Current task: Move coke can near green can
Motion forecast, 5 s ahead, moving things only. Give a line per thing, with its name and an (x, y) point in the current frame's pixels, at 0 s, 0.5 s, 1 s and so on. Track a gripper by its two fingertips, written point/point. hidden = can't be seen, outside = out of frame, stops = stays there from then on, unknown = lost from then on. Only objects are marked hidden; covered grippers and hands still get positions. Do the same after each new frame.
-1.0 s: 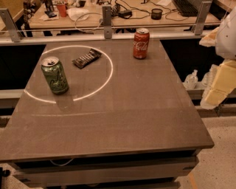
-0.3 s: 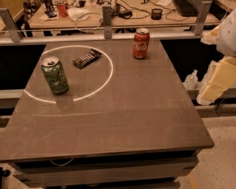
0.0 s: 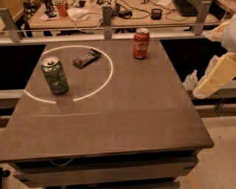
white robot gripper with yellow fingers: (196, 95)/(207, 36) (178, 85)/(197, 34) (158, 75)/(183, 35) (149, 69)/(176, 39) (146, 65)/(174, 42) (147, 65)/(174, 41) (145, 63)/(173, 40) (142, 61)/(172, 39) (136, 58)/(168, 38) (131, 55)/(161, 38) (128, 55)/(156, 38)

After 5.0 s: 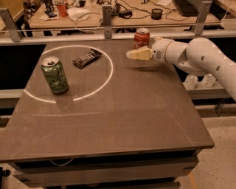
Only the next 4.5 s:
red Coca-Cola can: (141, 44) (141, 44) (142, 43) (140, 43) (133, 45) (125, 48) (114, 51) (103, 54) (88, 63) (78, 69)
white robot gripper with yellow fingers: (128, 55)/(156, 38) (129, 54)/(153, 38) (132, 50)/(147, 38) (132, 47)/(140, 39) (125, 49)/(132, 41) (117, 52)/(124, 43) (106, 56)/(113, 46) (95, 61)/(101, 49) (80, 71)/(87, 56) (70, 78)/(77, 62)

